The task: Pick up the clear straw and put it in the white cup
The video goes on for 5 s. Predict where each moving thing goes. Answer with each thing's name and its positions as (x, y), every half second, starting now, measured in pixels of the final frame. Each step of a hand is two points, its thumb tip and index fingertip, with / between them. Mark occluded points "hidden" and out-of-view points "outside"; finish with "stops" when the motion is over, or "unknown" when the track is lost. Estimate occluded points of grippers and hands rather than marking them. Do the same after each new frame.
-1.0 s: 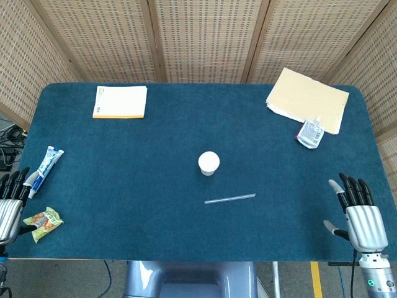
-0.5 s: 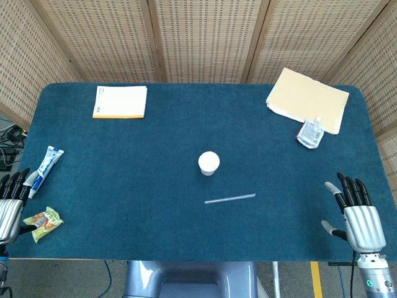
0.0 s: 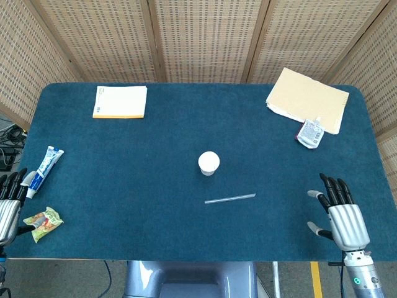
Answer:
right robot hand: (308, 223)/(308, 192) (250, 218)/(247, 199) (219, 209)/(216, 195) (216, 202)/(215, 191) (212, 199)/(211, 190) (212, 195)/(212, 186) (225, 194)/(224, 185) (223, 197)/(223, 189) (224, 199)/(225, 191) (227, 201)/(228, 195) (228, 203)/(228, 198)

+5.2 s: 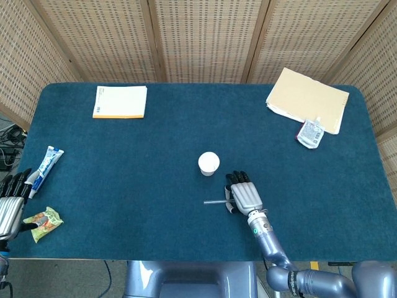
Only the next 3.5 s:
clear straw: (229, 201) (234, 179) (228, 147) (208, 140) (203, 144) (202, 152) (196, 161) (197, 160)
right robot hand: (227, 203)/(228, 199) (233, 181)/(234, 178) (227, 151)/(228, 147) (207, 142)/(209, 138) (202, 146)/(204, 142) (204, 152)/(206, 144) (209, 159)/(215, 138) (220, 161)/(229, 132)

